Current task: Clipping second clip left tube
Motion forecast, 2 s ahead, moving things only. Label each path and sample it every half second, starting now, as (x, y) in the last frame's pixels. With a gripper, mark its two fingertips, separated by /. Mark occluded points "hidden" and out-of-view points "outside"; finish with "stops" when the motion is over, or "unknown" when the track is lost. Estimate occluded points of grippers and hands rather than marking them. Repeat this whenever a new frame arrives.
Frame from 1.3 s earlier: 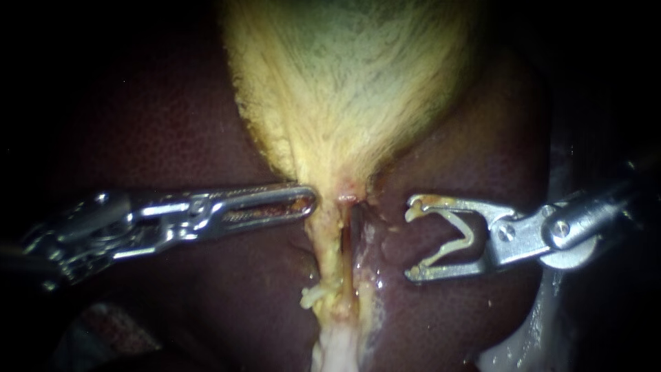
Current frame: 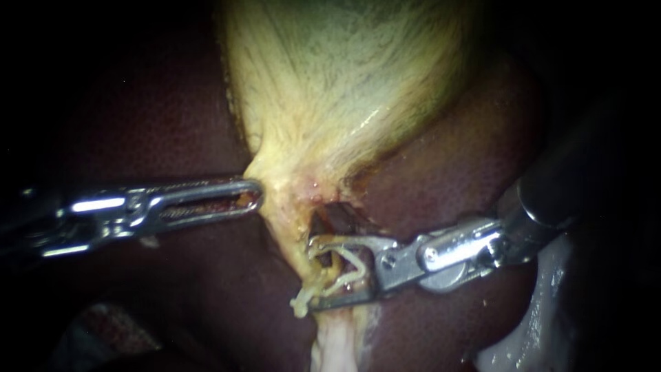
white surgical clip: (340, 269) (327, 282) (313, 294) (307, 294) (305, 292)
left gripper: (262, 191)/(259, 198) (267, 196)/(264, 203) (271, 200)/(268, 207) stops
right gripper: (309, 242)/(309, 307) (298, 258)/(300, 317) (285, 272)/(288, 327) (281, 281)/(281, 315) (281, 288)/(280, 300)

